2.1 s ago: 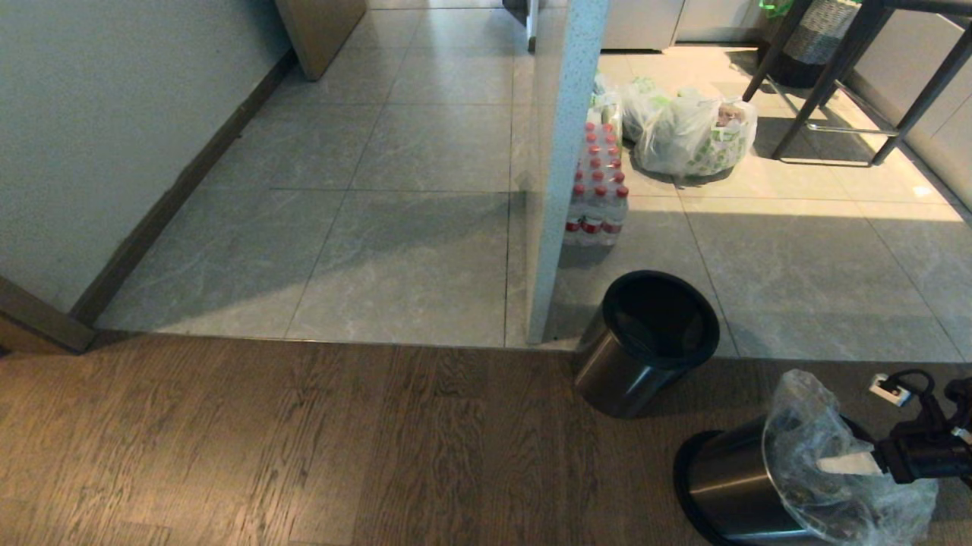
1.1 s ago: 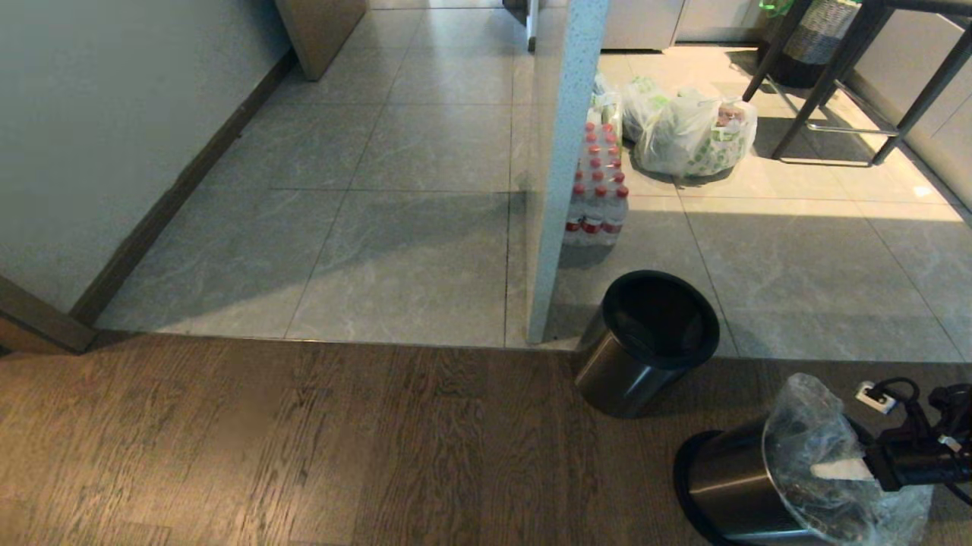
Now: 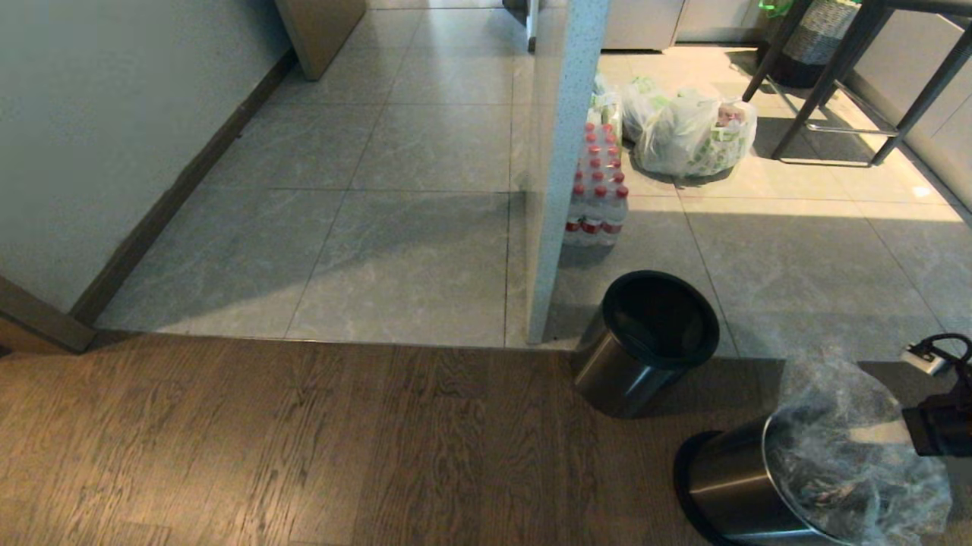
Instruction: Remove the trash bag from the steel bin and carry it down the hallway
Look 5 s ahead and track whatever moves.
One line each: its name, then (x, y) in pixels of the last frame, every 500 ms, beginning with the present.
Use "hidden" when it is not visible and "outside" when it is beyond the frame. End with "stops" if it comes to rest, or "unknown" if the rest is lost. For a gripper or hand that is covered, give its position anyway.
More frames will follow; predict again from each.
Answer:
translucent plastic trash bag: (855, 458) (878, 452) (889, 451) (884, 460) (877, 476) (879, 493) (878, 494) (876, 497) stops
robot's right gripper: (867, 436) (922, 429) outside outside outside outside outside outside stops

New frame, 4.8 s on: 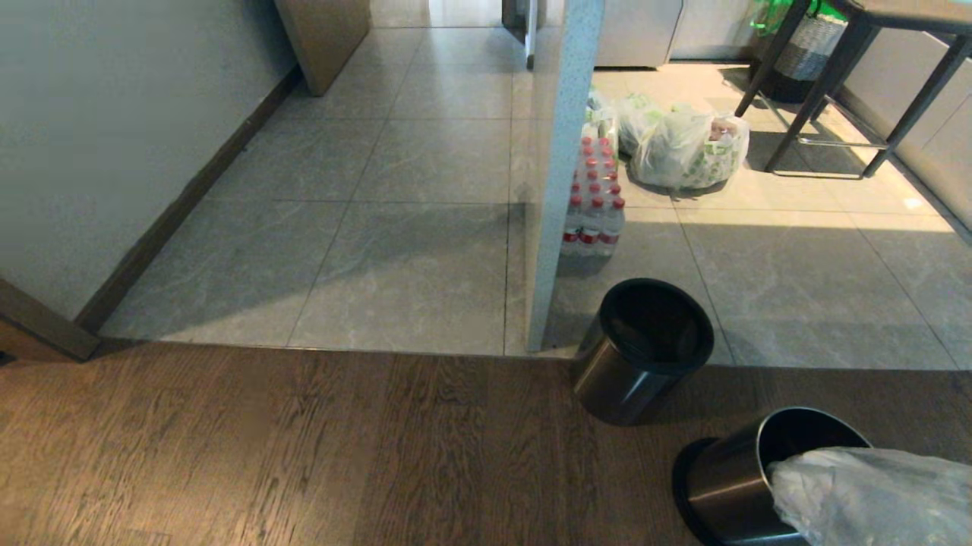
translucent plastic trash bag: (875, 499) (866, 506) (858, 517) (857, 521) hidden hidden (891, 543) stops

